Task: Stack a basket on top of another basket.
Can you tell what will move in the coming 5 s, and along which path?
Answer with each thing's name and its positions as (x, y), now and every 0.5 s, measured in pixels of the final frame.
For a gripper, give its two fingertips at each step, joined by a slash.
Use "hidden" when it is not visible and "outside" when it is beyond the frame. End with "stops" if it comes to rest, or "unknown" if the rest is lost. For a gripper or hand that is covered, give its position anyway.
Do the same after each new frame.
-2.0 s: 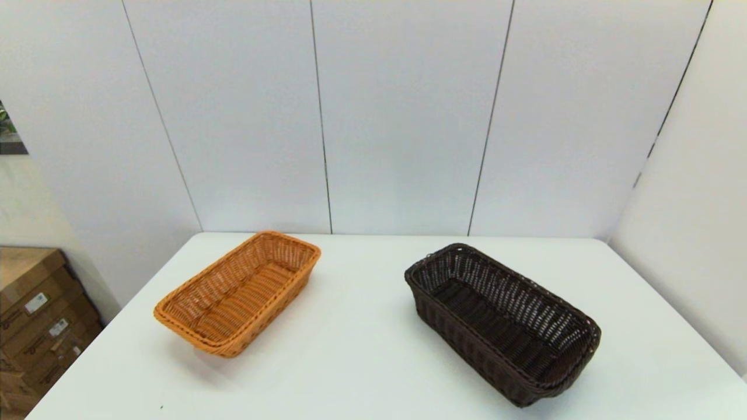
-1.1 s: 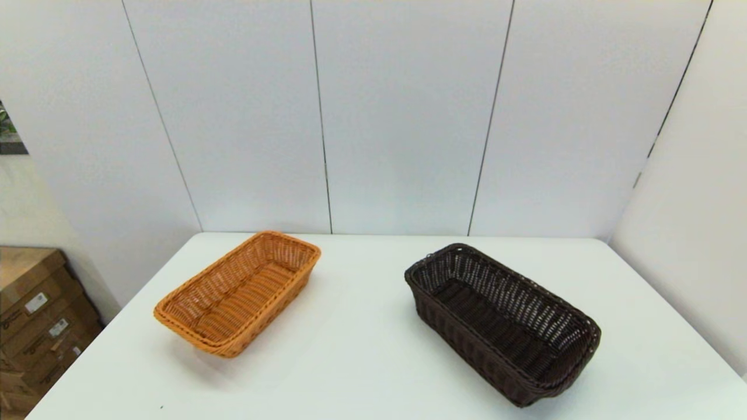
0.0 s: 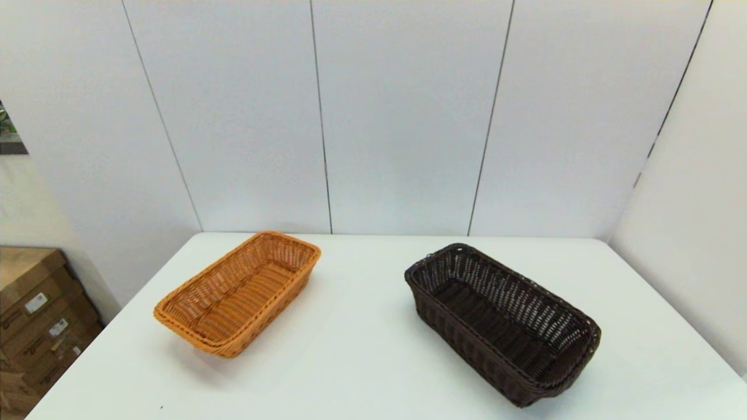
robot's left gripper: outside outside outside (52, 343)/(130, 312) (63, 353)/(131, 299) (80, 345)/(137, 290) (107, 349)/(158, 297) (139, 353)/(185, 302) (160, 350)/(203, 302) (172, 358)/(213, 311) (173, 367)/(214, 320)

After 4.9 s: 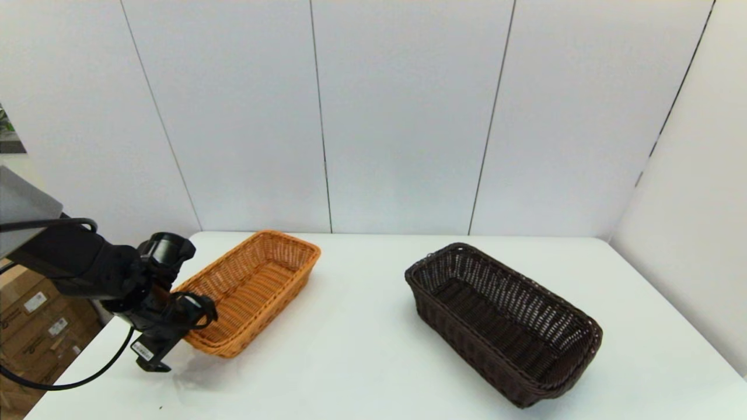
orange wicker basket: (238, 294) (239, 294) (247, 300) (251, 299) (260, 297) (270, 294) (282, 296) (298, 310) (320, 328) (331, 324) (338, 323)
robot's left gripper: (172, 366)/(214, 320) (183, 356)/(205, 332) (190, 350)/(200, 339) (189, 343)/(199, 332) (198, 317)/(207, 307) (203, 301)/(213, 292) (223, 295)/(232, 286) (236, 310)/(245, 302) (258, 320)/(268, 313) (269, 319)/(278, 311) (273, 320)/(283, 313)

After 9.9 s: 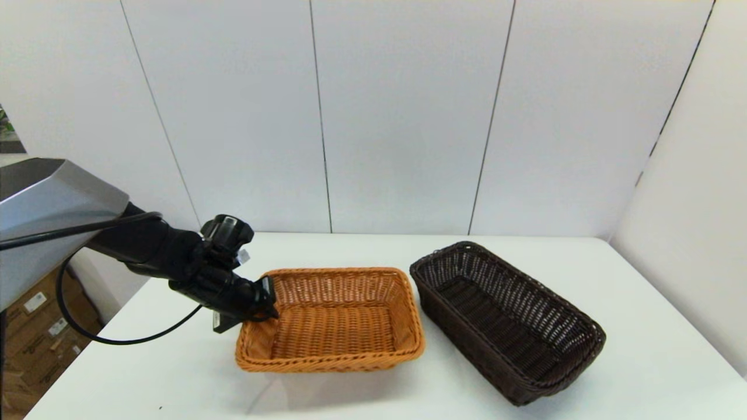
robot's left gripper: (268, 322)/(276, 317) (267, 323)/(276, 318) (265, 324)/(278, 317) (256, 329)/(287, 311) (250, 310)/(289, 288) (227, 290)/(273, 264) (173, 329)/(227, 325) (116, 390)/outside outside outside outside

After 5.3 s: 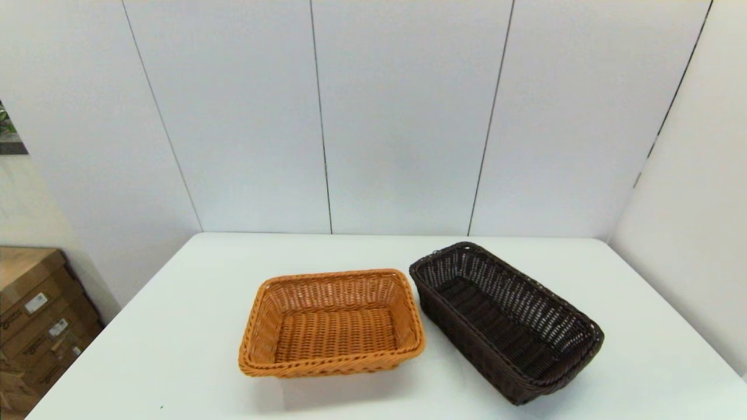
robot's right gripper: outside outside outside outside outside outside outside outside outside (674, 344)/(737, 330) (581, 291)/(641, 301)

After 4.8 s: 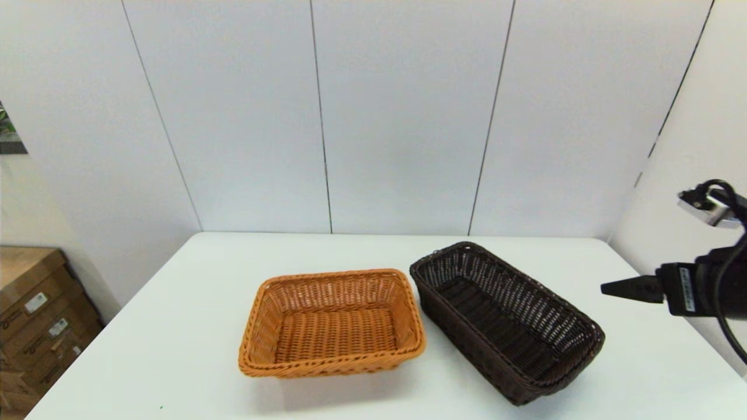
dark brown wicker basket: (507, 321) (507, 321) (507, 321) (507, 321) (507, 321) (507, 321) (507, 321) (495, 311) (498, 308) (513, 273) (514, 229)
robot's right gripper: (604, 294)/(665, 297) (563, 303)/(623, 321) (552, 316)/(616, 344) (552, 326)/(619, 366) (539, 335)/(604, 376) (528, 345)/(588, 386) (525, 346)/(583, 387) (543, 358)/(565, 373) (554, 352)/(565, 359) (568, 310)/(577, 319) (570, 275)/(577, 284)

